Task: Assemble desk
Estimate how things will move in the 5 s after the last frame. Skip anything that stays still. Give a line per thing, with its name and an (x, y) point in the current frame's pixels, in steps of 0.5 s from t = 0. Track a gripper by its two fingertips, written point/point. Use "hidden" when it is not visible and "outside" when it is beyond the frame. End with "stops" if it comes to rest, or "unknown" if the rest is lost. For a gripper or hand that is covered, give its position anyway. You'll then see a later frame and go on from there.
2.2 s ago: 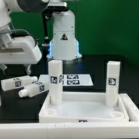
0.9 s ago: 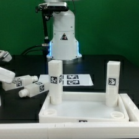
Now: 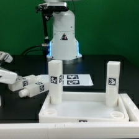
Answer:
white desk leg: (25, 82) (25, 82) (25, 75) (24, 69) (18, 66) (12, 62) (27, 58) (61, 56) (80, 57) (105, 63) (124, 71)
gripper: (11, 76)/(19, 79) (11, 80)/(20, 84) (13, 81)/(17, 83) (14, 66)/(19, 66) (11, 65)/(17, 64) (10, 57)/(18, 56) (16, 38)/(27, 37) (49, 45)/(60, 44) (88, 45)/(101, 44) (94, 47)/(106, 46) (117, 56)/(129, 56)

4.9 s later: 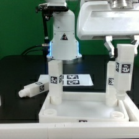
white desk leg: (124, 71) (123, 73) (120, 80) (119, 86) (120, 87) (121, 88) (121, 91) (120, 93) stops
gripper: (117, 56)/(130, 56) (117, 60)/(130, 59) (115, 66)/(127, 66) (114, 71)/(126, 71) (115, 72)/(127, 72) (115, 73)/(127, 73) (115, 76)/(127, 76) (114, 79)/(126, 79) (105, 77)/(132, 76) (105, 76)/(134, 76) (108, 80)/(137, 80)

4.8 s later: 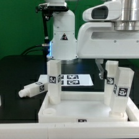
white desk leg: (122, 93) (120, 93) (122, 93) (125, 94) (128, 95) (129, 95) (128, 95) (126, 95) stops
white desk top with attached legs: (83, 107) (83, 107) (86, 108) (87, 110) stops
gripper: (107, 78)/(137, 78) (112, 80)/(134, 81) (114, 81)/(127, 82) (115, 81)/(122, 83) (120, 80)/(124, 84) (119, 75)/outside (116, 78)/outside (122, 79)/(135, 81) (122, 79)/(130, 82) (123, 79)/(128, 83) (114, 77)/(138, 83)

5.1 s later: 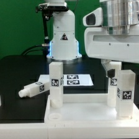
gripper: (114, 78)/(138, 82) (110, 80)/outside (118, 80)/(131, 81) (118, 80)/(126, 84) (124, 80)/(126, 84) (117, 77)/outside (111, 80)/outside (118, 80)/(135, 81) (116, 79)/(126, 82) (117, 79)/(121, 83) (126, 79)/(123, 83)

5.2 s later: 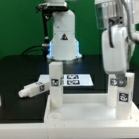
gripper: (125, 79)/(124, 83) (120, 76)/(136, 84) (116, 80)/outside (124, 81)/(135, 84) (129, 82)/(131, 86) (131, 82)/(129, 86) (134, 82)/(130, 88) (130, 79)/(138, 87) (121, 81)/outside (122, 83)/(137, 85) (123, 83)/(131, 86)

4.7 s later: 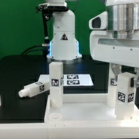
white desk leg: (126, 97) (126, 97) (122, 96) (120, 96) stops
white desk top with attached legs: (88, 111) (88, 111) (86, 109) (84, 109) stops
gripper: (122, 83)/(133, 86) (125, 82)/(130, 86) (127, 82)/(125, 87) (121, 68)/(120, 75) (120, 68)/(119, 75) (104, 60)/(109, 63) (91, 58)/(105, 59) (44, 64)/(63, 62) (41, 66)/(62, 64) (19, 74)/(35, 75) (19, 75)/(33, 77)

